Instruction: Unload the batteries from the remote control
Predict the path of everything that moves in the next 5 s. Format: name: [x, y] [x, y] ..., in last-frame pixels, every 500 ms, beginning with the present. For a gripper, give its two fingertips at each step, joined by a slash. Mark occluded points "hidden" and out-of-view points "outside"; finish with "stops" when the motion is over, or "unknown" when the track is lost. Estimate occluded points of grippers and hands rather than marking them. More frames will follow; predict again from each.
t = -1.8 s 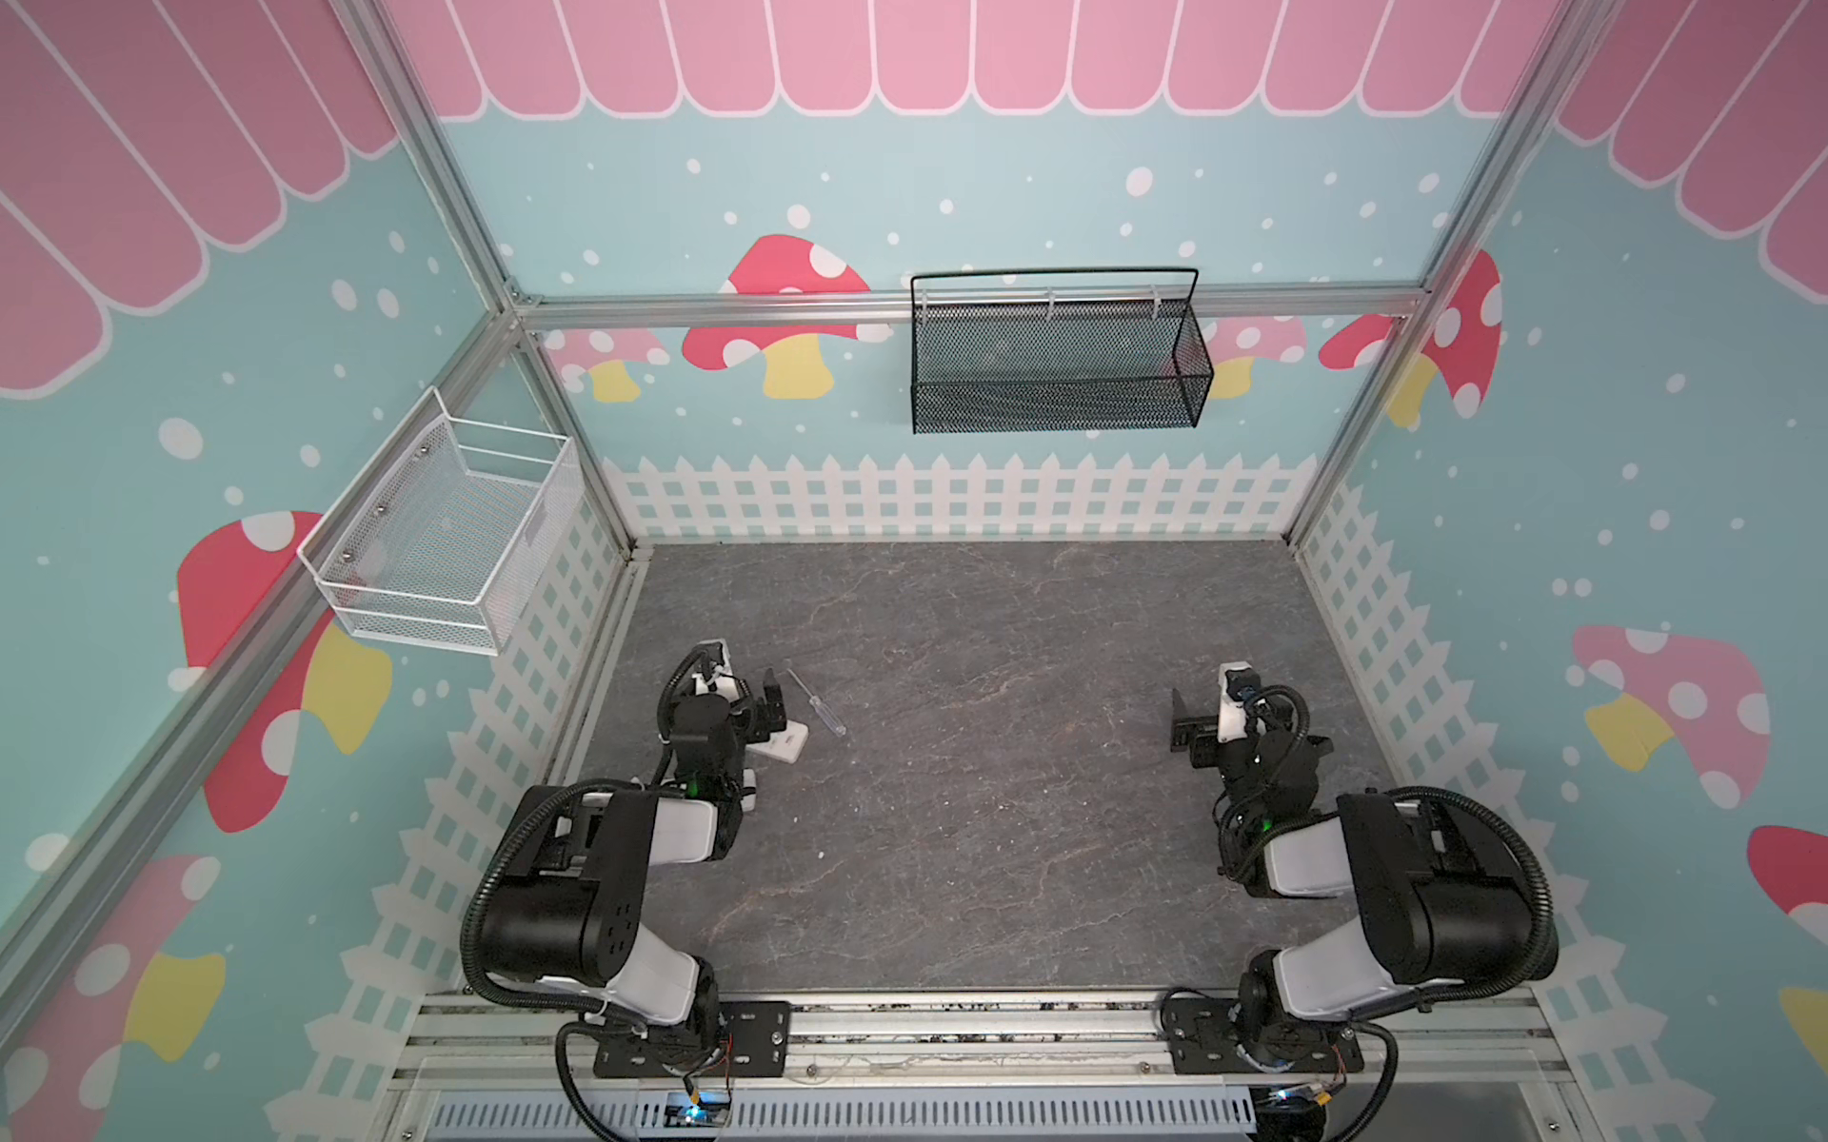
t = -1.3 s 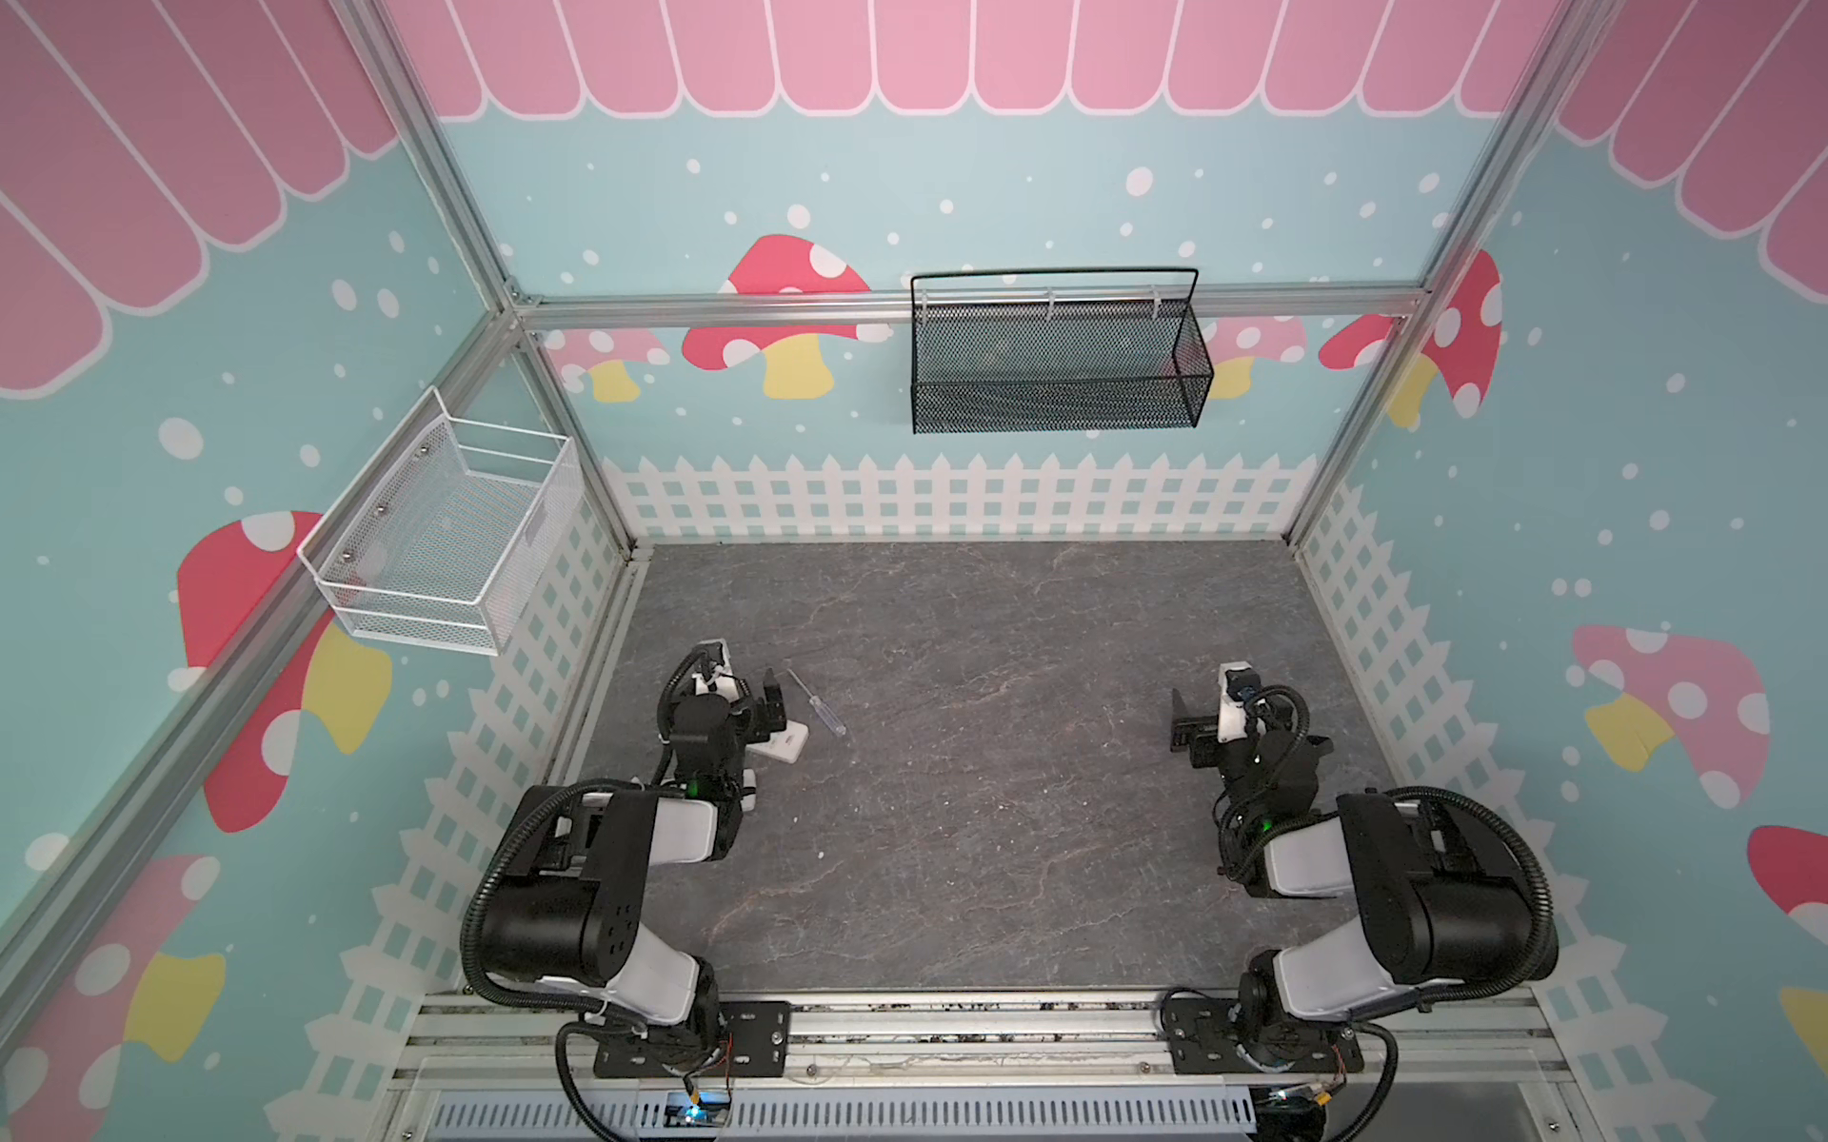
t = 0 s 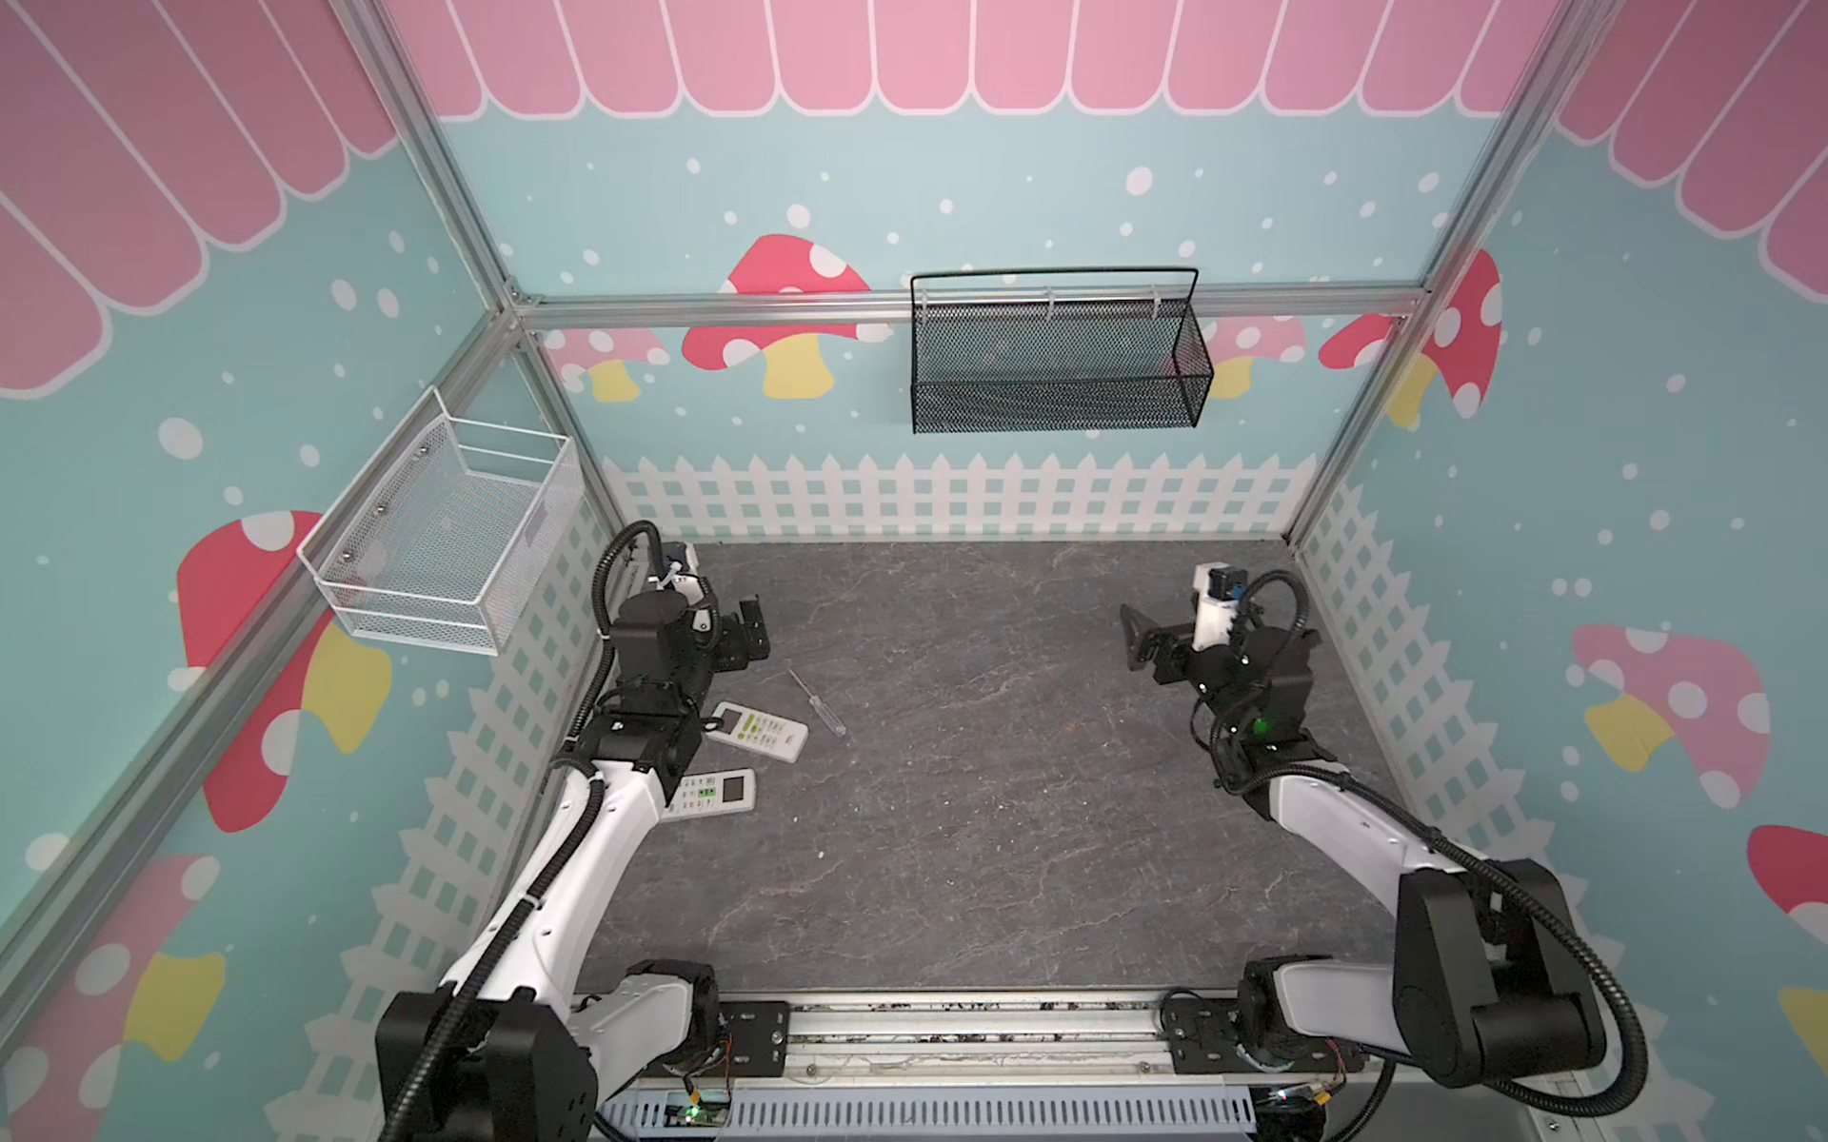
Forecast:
white remote control: [757, 731] [757, 731] [757, 731] [757, 731] [757, 731] [757, 731] [789, 722] [892, 683] [984, 659] [1009, 670] [994, 689]
robot's left gripper: [674, 606]/[753, 600] [658, 661]/[730, 641] [661, 677]/[732, 655] [658, 680]/[729, 657] [661, 679]/[731, 658] [664, 680]/[733, 658] [679, 666]/[751, 656] [764, 483]/[827, 535] [905, 563]/[890, 654] [954, 638]/[928, 691] [964, 645]/[943, 680]
robot's right gripper: [1123, 605]/[1184, 600] [897, 679]/[942, 638] [777, 733]/[806, 679] [766, 749]/[791, 699] [764, 766]/[786, 719] [769, 756]/[784, 726] [794, 758]/[809, 727] [920, 713]/[934, 684] [1020, 689]/[1033, 658] [1038, 705]/[1041, 673] [1025, 719]/[1023, 688]

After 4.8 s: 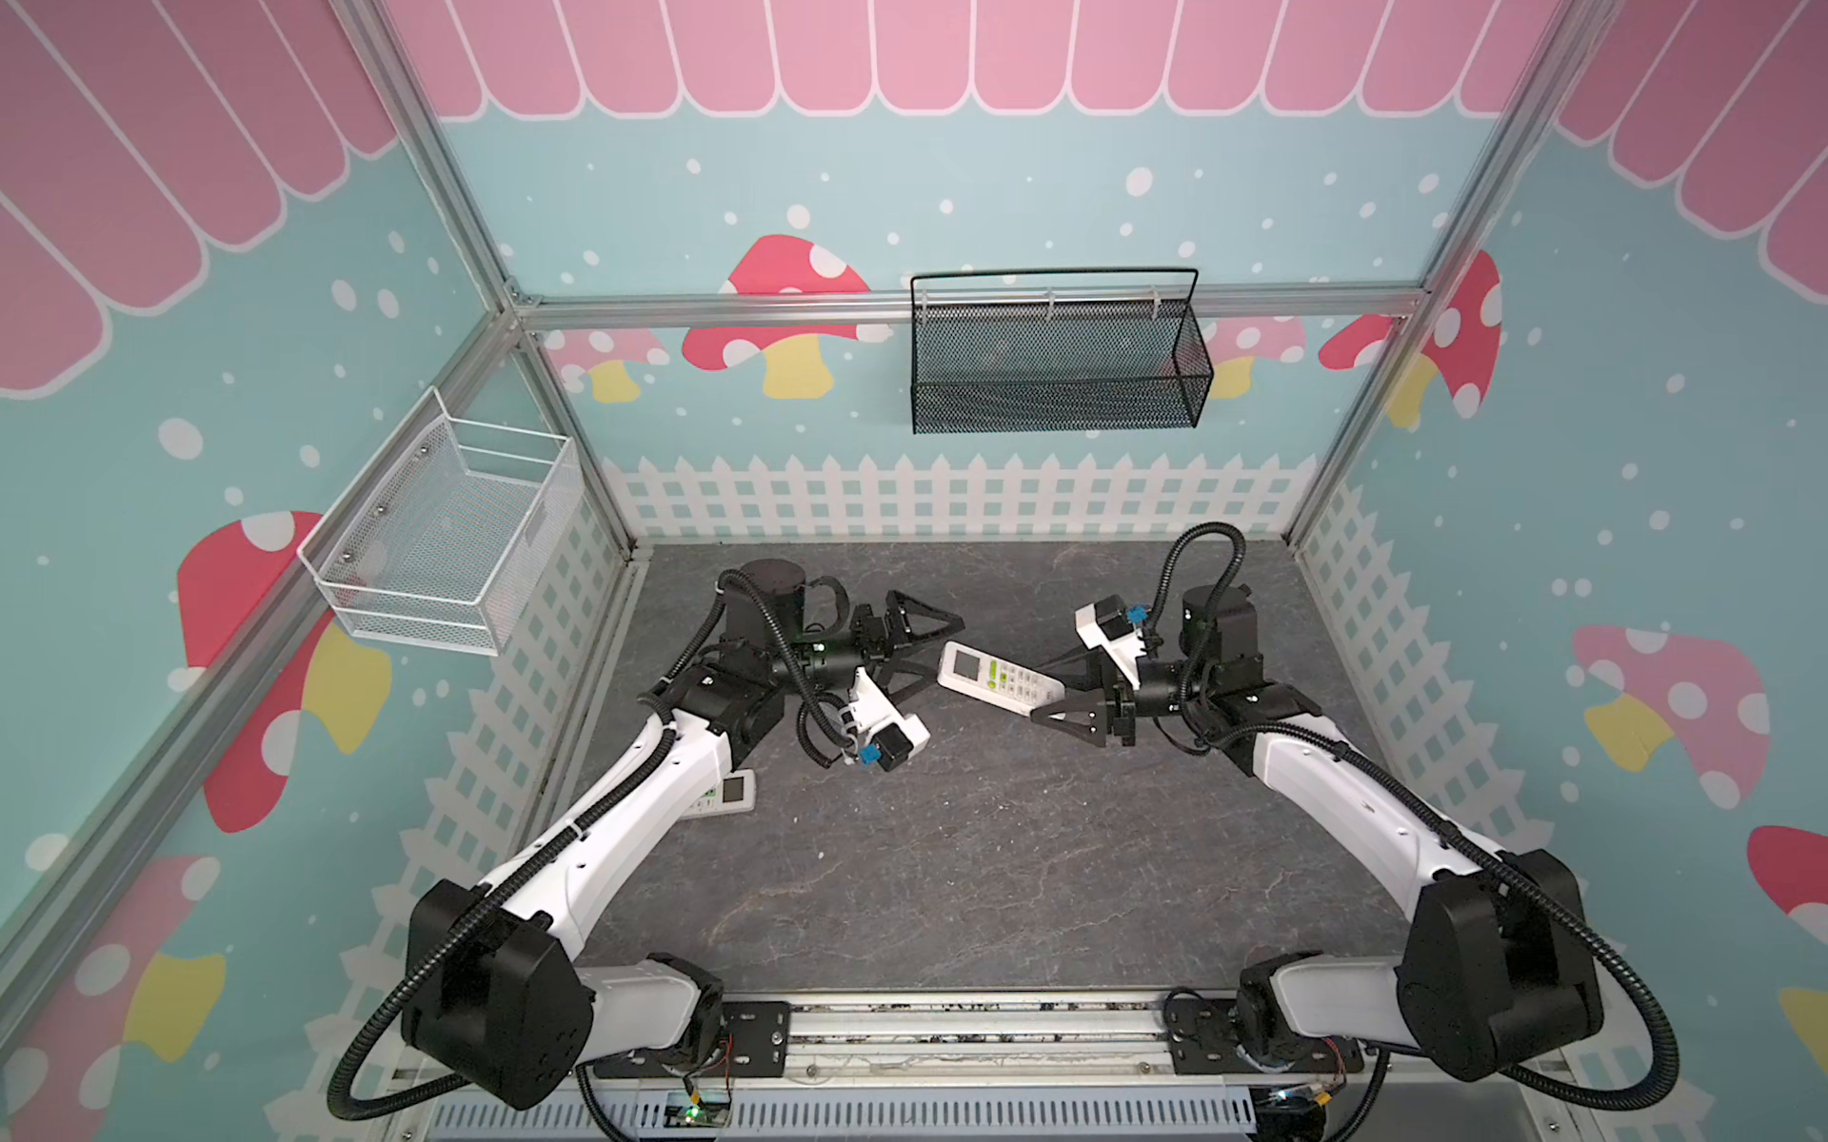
white remote control: [1002, 682] [986, 693] [979, 692] [956, 686] [921, 672] [939, 705] [963, 749] [933, 755] stops
white battery cover: hidden hidden hidden hidden [960, 665] [976, 705] [999, 755] [968, 754] stops
robot's left gripper: [962, 630]/[937, 673] [970, 666]/[957, 686] [963, 688]/[960, 693] [938, 679]/[935, 688] [898, 682]/[901, 691] [935, 710]/[940, 714] [966, 753]/[972, 756] [914, 756]/[919, 757] stops
robot's right gripper: [1032, 711]/[1032, 681] [1019, 722]/[1017, 692] [1016, 722]/[1015, 688] [1052, 707]/[1071, 650] [1054, 707]/[1082, 659] [1048, 715]/[1078, 685] [1043, 739]/[1067, 724] [1013, 741]/[1030, 739] [983, 750]/[993, 750] [973, 755]/[980, 756] [972, 753]/[978, 755]

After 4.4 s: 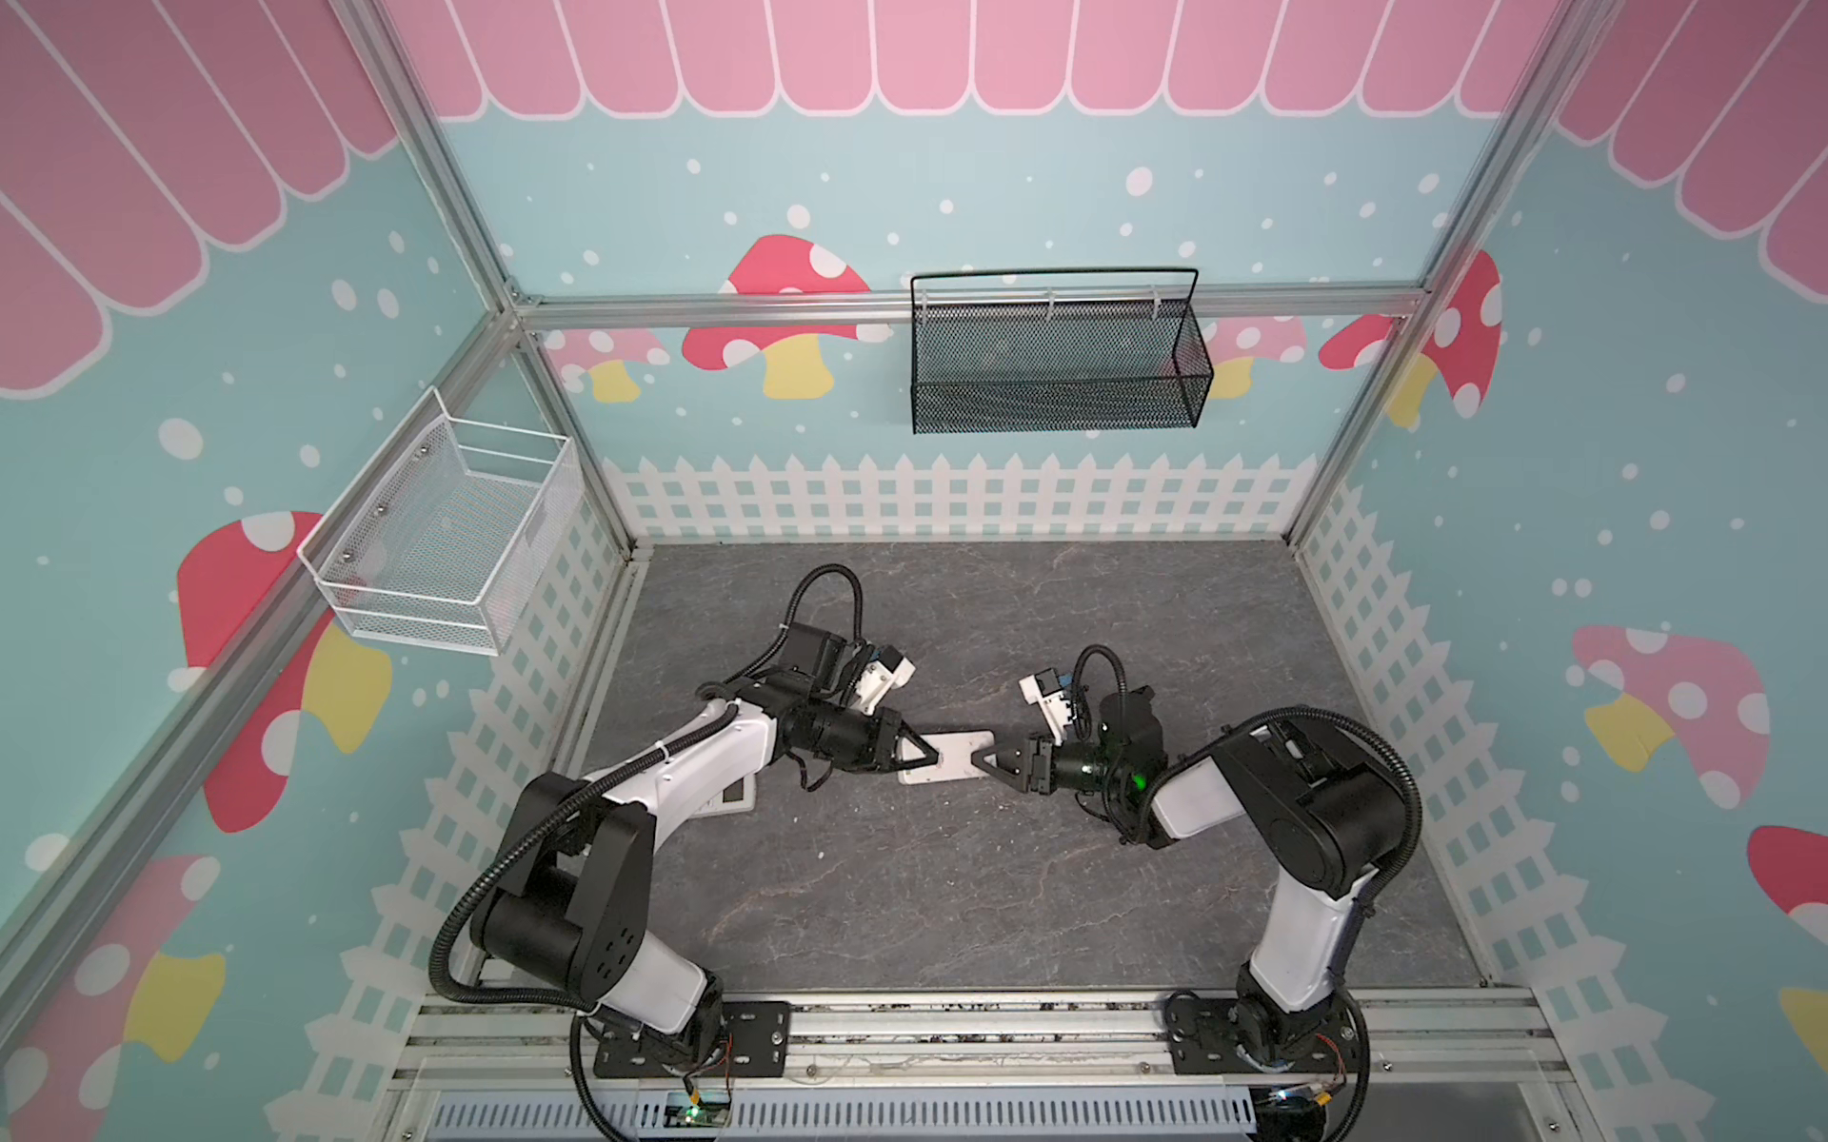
white remote control: [943, 757] [938, 758] [934, 759] [931, 759] [932, 760] [937, 762] [940, 773] [948, 782] [950, 794] stops
white battery cover: [980, 754] [975, 755] [971, 756] [968, 757] [969, 758] [974, 765] [1027, 736] hidden hidden hidden hidden
robot's left gripper: [929, 759]/[934, 759] [927, 759]/[932, 759] [922, 760]/[927, 760] [917, 762]/[922, 761] [916, 763]/[921, 762] [924, 765]/[929, 764] [932, 774]/[937, 774] [935, 783]/[947, 782] [893, 780]/[934, 780] [868, 754]/[922, 773] [799, 709]/[863, 721]
robot's right gripper: [974, 757]/[982, 757] [974, 755]/[980, 756] [967, 755]/[973, 757] [964, 756]/[969, 757] [969, 756]/[972, 757] [957, 761]/[959, 761] [1010, 730]/[1012, 730] [1138, 705]/[1142, 705] [1192, 723]/[1197, 724] [1195, 739]/[1201, 740] [1176, 735]/[1199, 737]

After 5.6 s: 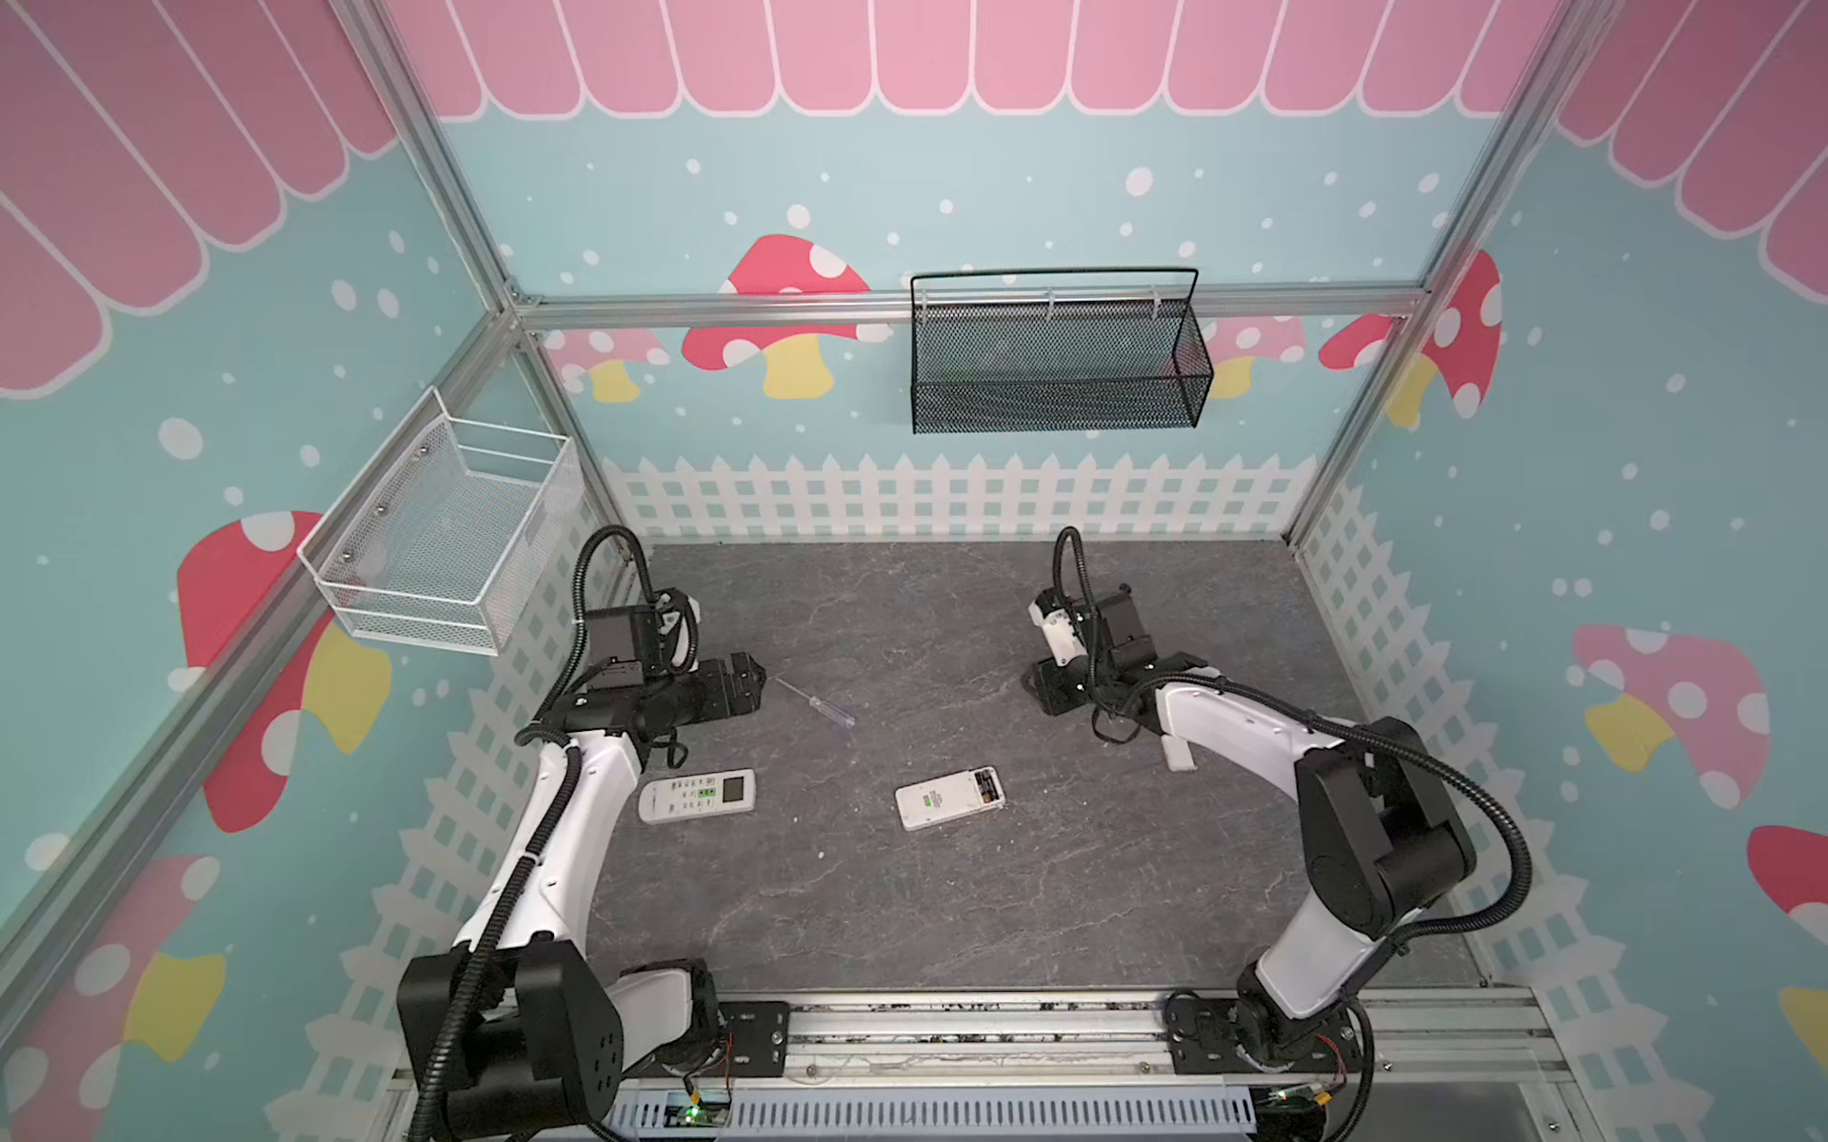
clear-handled screwdriver: [817, 702] [817, 702] [817, 702] [826, 703] [895, 709] [938, 701] [946, 715] [932, 725] [928, 725] [923, 723] [911, 697]
robot's left gripper: [693, 686]/[761, 676] [687, 685]/[754, 670] [690, 685]/[755, 668] [691, 684]/[757, 667] [721, 667]/[780, 661] [783, 654]/[815, 652] [844, 683]/[864, 686] [875, 704]/[890, 709] [887, 717]/[897, 720] stops
robot's right gripper: [1022, 679]/[1046, 673] [872, 686]/[893, 672] [817, 700]/[836, 684] [820, 709]/[826, 703] [894, 710]/[899, 704] [961, 720]/[965, 710] [966, 730]/[968, 719] [949, 739]/[951, 728] [946, 737]/[948, 726] [940, 734]/[942, 723] [950, 736]/[957, 703]

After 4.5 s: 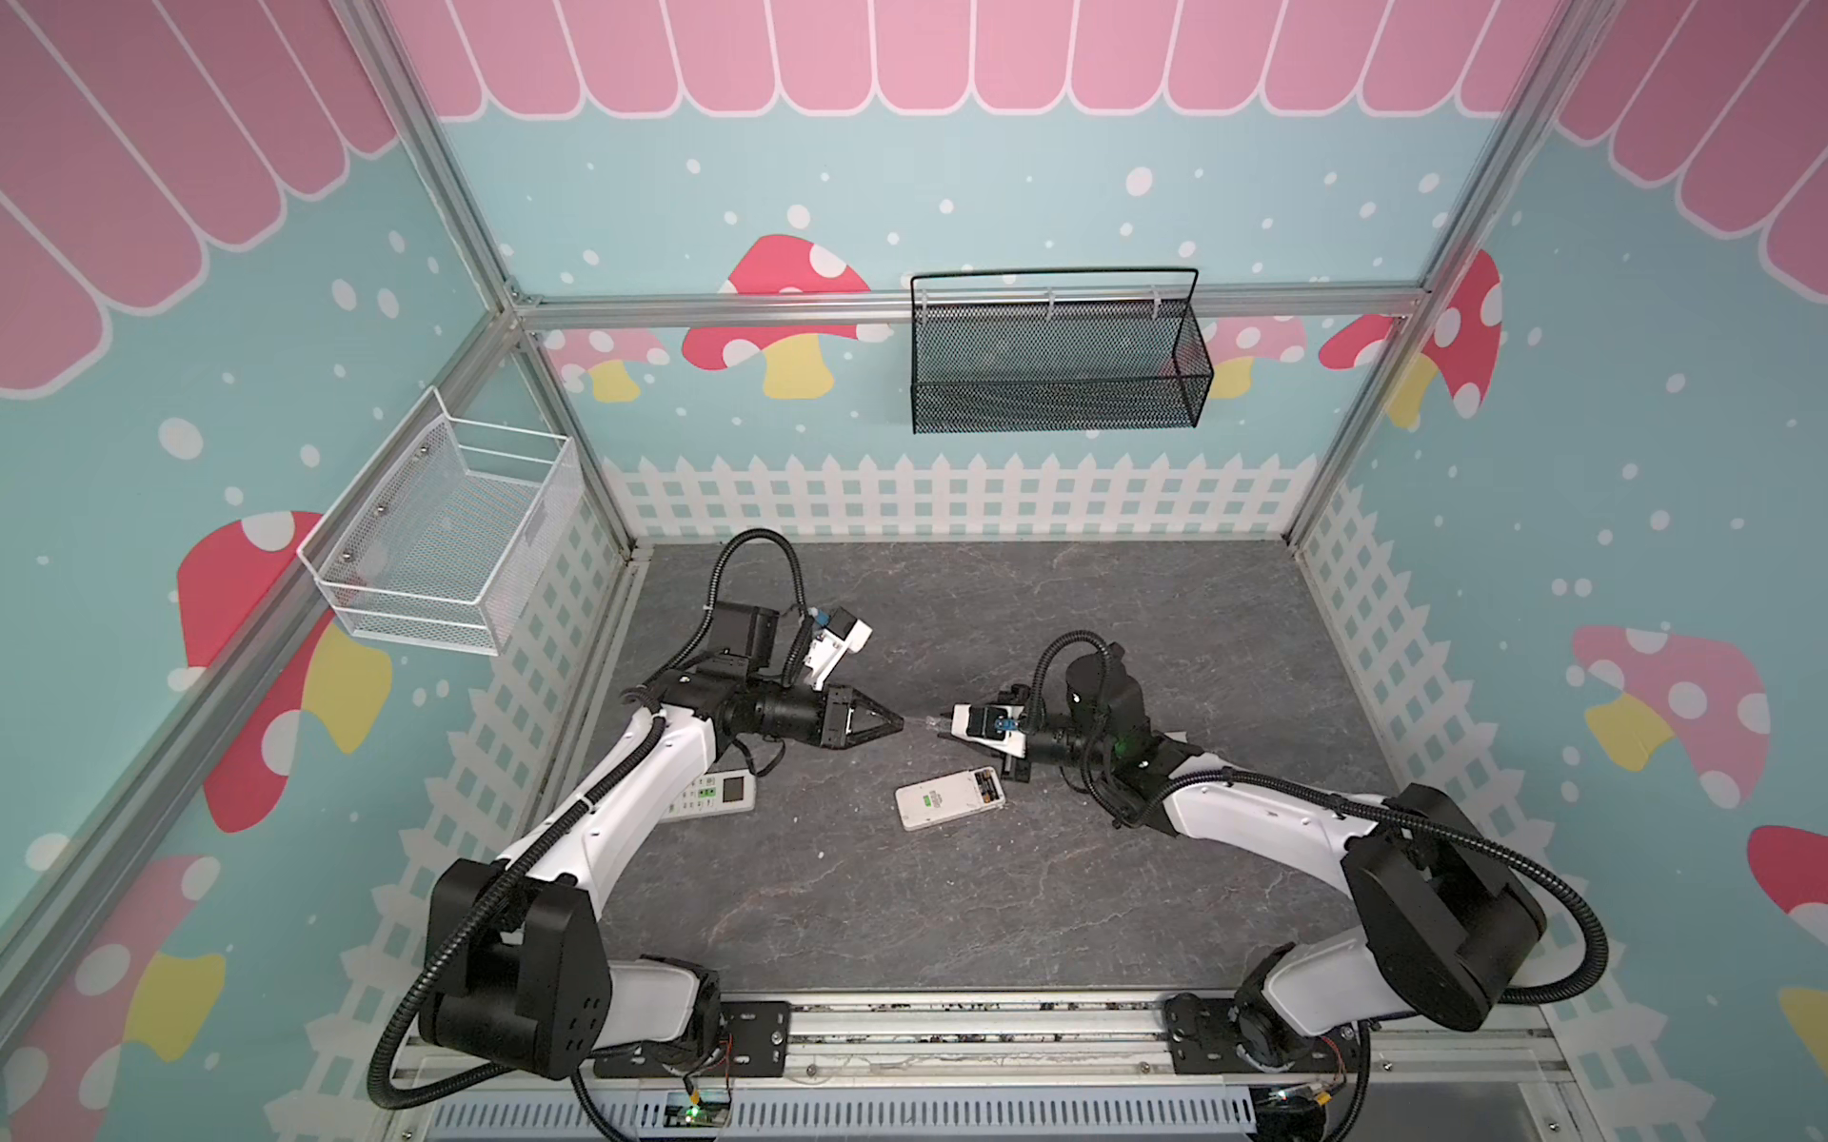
clear-handled screwdriver: [923, 722] [911, 696] [898, 669] [905, 660] [903, 663] [907, 668] [936, 671] [1019, 676] [1062, 711] [1075, 727] [1064, 743]
robot's left gripper: [896, 725]/[899, 725] [894, 721]/[894, 721] [858, 683]/[858, 683] [859, 674]/[859, 674] [863, 677]/[863, 677] [865, 678]/[865, 678] [852, 681]/[864, 684] [885, 716]/[924, 755] [922, 761]/[949, 820] [932, 764]/[957, 819] [942, 791]/[954, 823]
robot's right gripper: [940, 733]/[941, 722] [954, 732]/[962, 698] [958, 713]/[973, 682] [938, 676]/[941, 660] [917, 658]/[913, 651] [895, 673]/[892, 670] [935, 681]/[934, 679] [1032, 672]/[1036, 668] [1071, 727]/[1077, 721] [1072, 732]/[1078, 726] [1067, 742]/[1072, 735]

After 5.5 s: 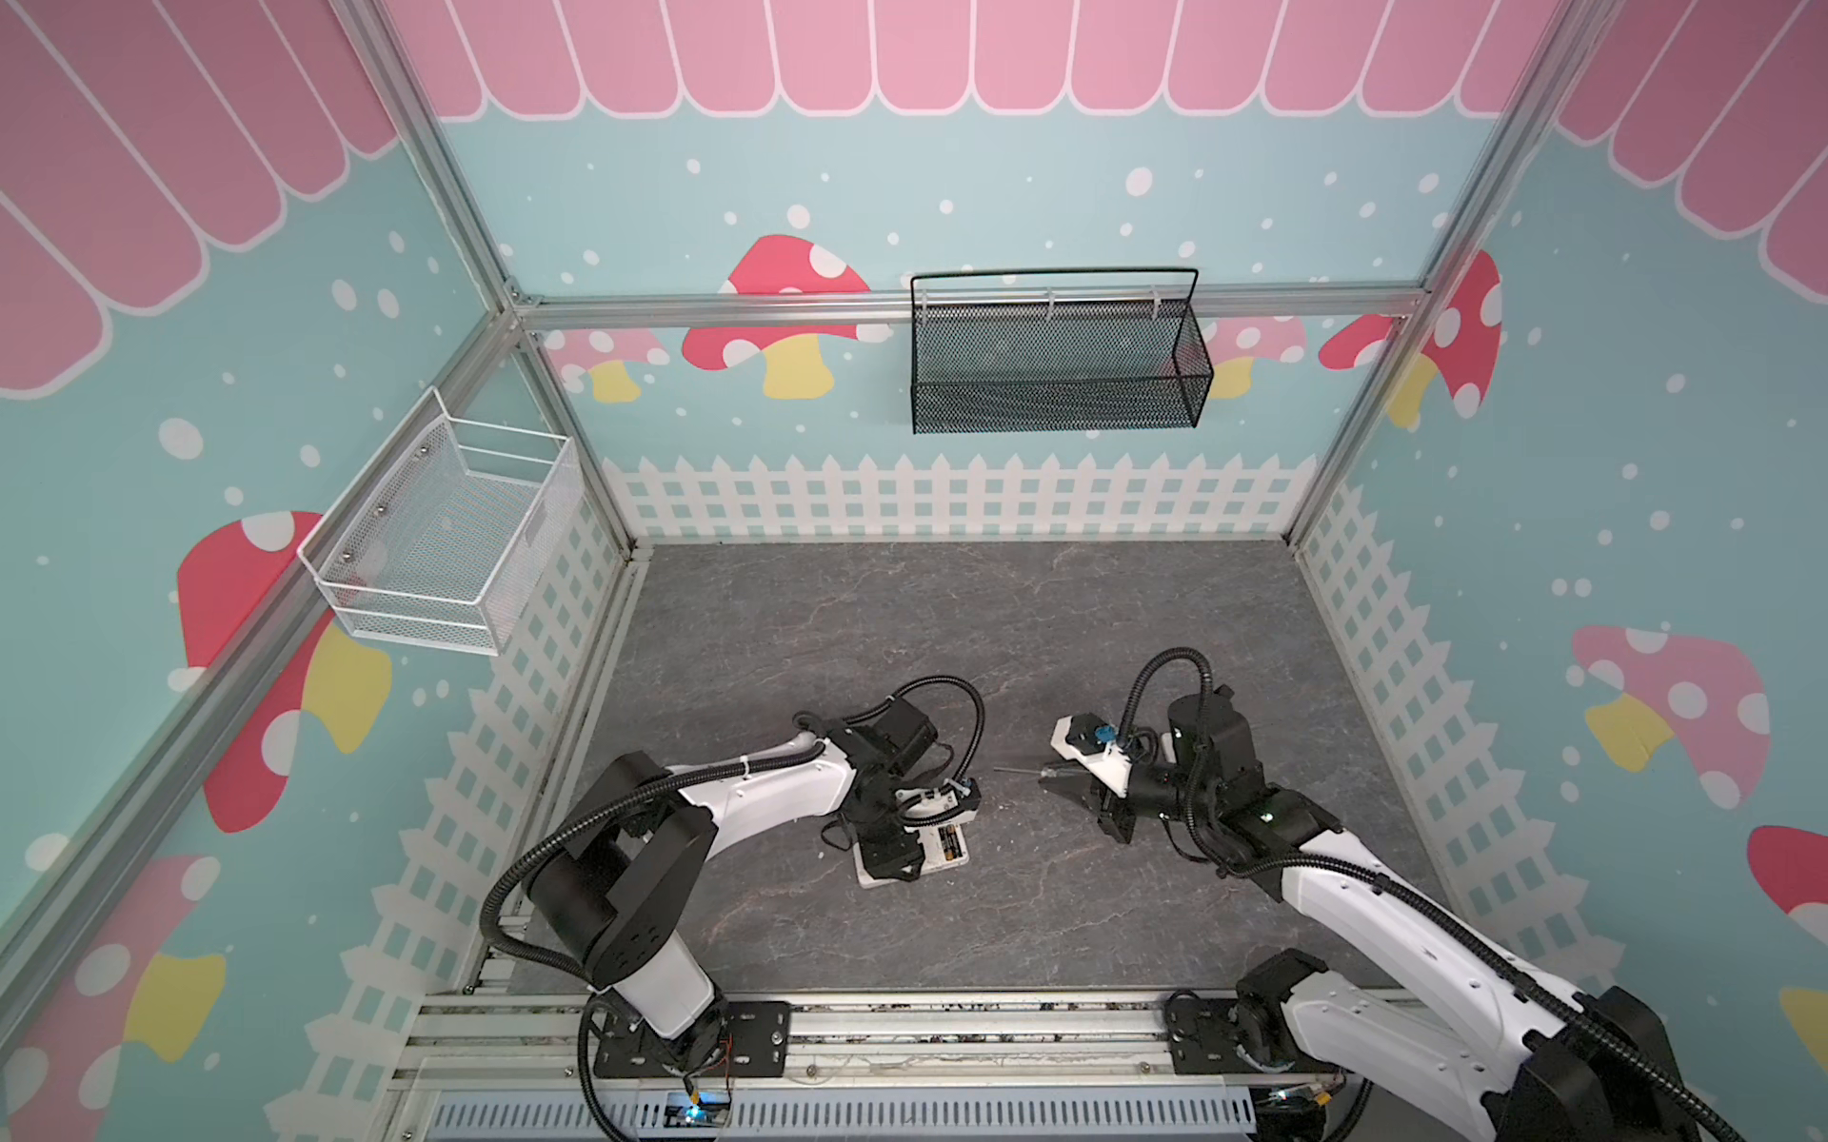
clear-handled screwdriver: [1040, 779] [1009, 787] [996, 808] [988, 834] [977, 826] [973, 837] stops
robot's left gripper: [905, 841]/[913, 874] [884, 841]/[893, 875] [877, 836]/[889, 896] [870, 829]/[883, 882] [882, 837]/[889, 876] stops
robot's right gripper: [1041, 782]/[1044, 773] [1010, 797]/[1011, 787] [1015, 815]/[1015, 806] [996, 838]/[996, 830] [977, 842]/[976, 833] stops

